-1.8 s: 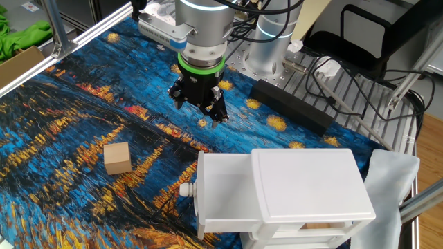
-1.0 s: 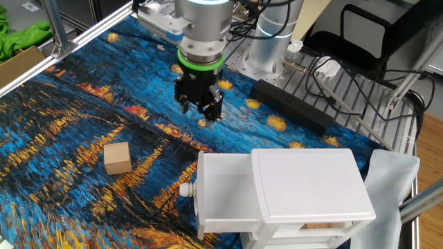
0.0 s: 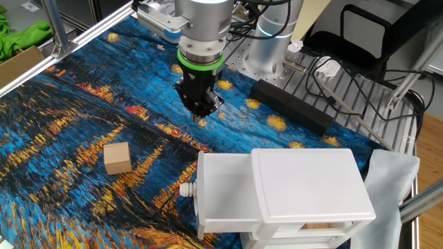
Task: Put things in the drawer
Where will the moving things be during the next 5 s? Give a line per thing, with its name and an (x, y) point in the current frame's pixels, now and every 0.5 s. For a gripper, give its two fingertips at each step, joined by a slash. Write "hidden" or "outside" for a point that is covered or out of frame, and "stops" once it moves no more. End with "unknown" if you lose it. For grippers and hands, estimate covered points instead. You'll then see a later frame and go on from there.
gripper: (196, 120)/(196, 120) (189, 124)/(189, 124) (176, 130)/(176, 130) (161, 136)/(161, 136) (148, 140)/(148, 140) (135, 139)/(135, 139) (129, 135)/(129, 135) (129, 136)/(129, 136) stops

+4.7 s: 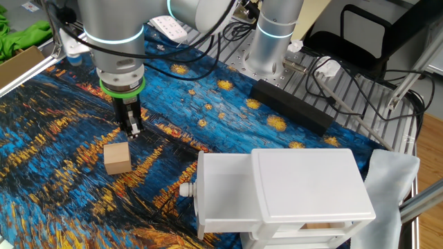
gripper: (131, 138)/(131, 138) (131, 139)/(131, 139) (131, 138)/(131, 138) (131, 138)/(131, 138) (131, 139)/(131, 139) (130, 139)/(130, 139) (131, 138)/(131, 138) (130, 138)/(130, 138) (126, 141)/(126, 141) (121, 145)/(120, 142) (115, 153)/(113, 140)

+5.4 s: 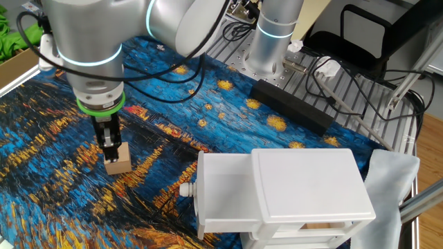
gripper: (112, 160)/(110, 141) (110, 165)/(108, 139) (110, 167)/(109, 140) (111, 169)/(110, 137) (111, 171)/(110, 138) (112, 170)/(111, 139) (113, 170)/(112, 141) (114, 168)/(112, 145) (113, 166)/(112, 149) stops

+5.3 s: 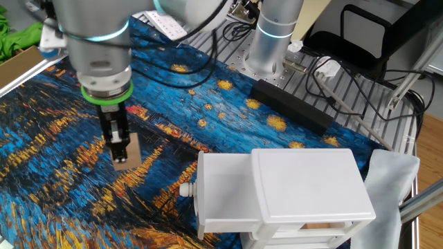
wooden block: (125, 151) (144, 145) (164, 139) (179, 134) (181, 135) (181, 135) (182, 135) (181, 135) (193, 137) (207, 139) (221, 141)
gripper: (123, 159)/(122, 141) (143, 153)/(142, 133) (163, 147)/(162, 126) (176, 142)/(174, 121) (175, 144)/(173, 123) (176, 143)/(171, 123) (177, 143)/(170, 124) (178, 143)/(170, 123) (176, 144)/(171, 123) (198, 147)/(193, 126) (223, 150)/(218, 129)

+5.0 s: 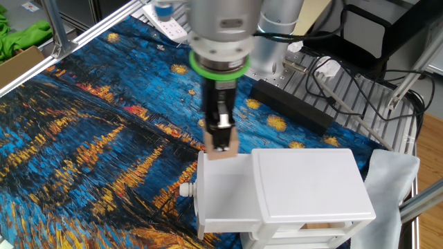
wooden block: (221, 141) (236, 145) (236, 145) (236, 145) (236, 146) (236, 147) (235, 154) (233, 165) (232, 174) (231, 179) (230, 184)
gripper: (217, 149)/(213, 128) (231, 154)/(227, 133) (231, 155)/(227, 133) (231, 155)/(228, 133) (232, 156)/(226, 133) (232, 155)/(226, 133) (233, 167)/(228, 144) (230, 176)/(225, 153) (227, 185)/(223, 162) (226, 193)/(223, 170) (226, 197)/(222, 174)

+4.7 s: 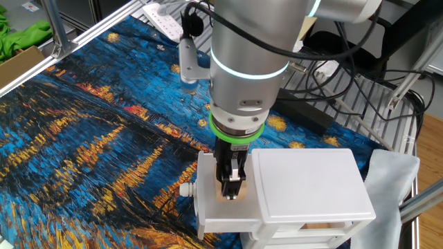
wooden block: (230, 182) (230, 186) (228, 188) (226, 189) (226, 190) (221, 192) stops
gripper: (226, 194)/(223, 171) (226, 197)/(222, 173) (223, 200)/(220, 176) (221, 200)/(218, 177) (221, 200)/(218, 177) (221, 200)/(218, 177) (221, 200)/(218, 175) (222, 192)/(217, 167) (219, 184)/(214, 164) (200, 176)/(200, 175) (192, 180)/(192, 180)

